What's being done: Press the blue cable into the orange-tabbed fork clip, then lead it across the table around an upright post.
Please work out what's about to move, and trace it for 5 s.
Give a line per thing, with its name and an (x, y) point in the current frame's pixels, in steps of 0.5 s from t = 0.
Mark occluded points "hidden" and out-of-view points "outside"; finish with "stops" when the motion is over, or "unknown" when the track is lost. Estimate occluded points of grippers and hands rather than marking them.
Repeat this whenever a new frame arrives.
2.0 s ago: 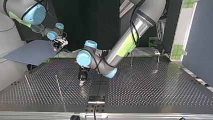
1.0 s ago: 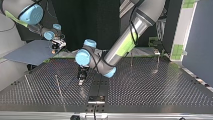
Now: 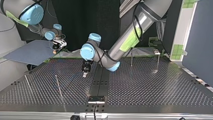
robot's left gripper: (84, 74) (84, 72) (83, 73) (80, 74) (80, 74) (81, 74) (78, 69) (74, 65) (66, 71) (62, 72) (63, 69)

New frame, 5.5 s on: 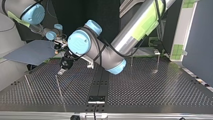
robot's left gripper: (61, 70) (64, 71) (68, 70) (74, 73) (78, 74) (76, 74) (75, 74) (76, 73) (76, 72) (82, 73) (87, 69)

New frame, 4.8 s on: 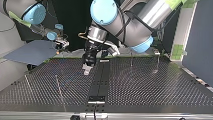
robot's left gripper: (86, 71) (89, 65) (94, 58) (98, 53) (101, 48) (105, 43) (109, 40) (117, 39) (119, 38) stops

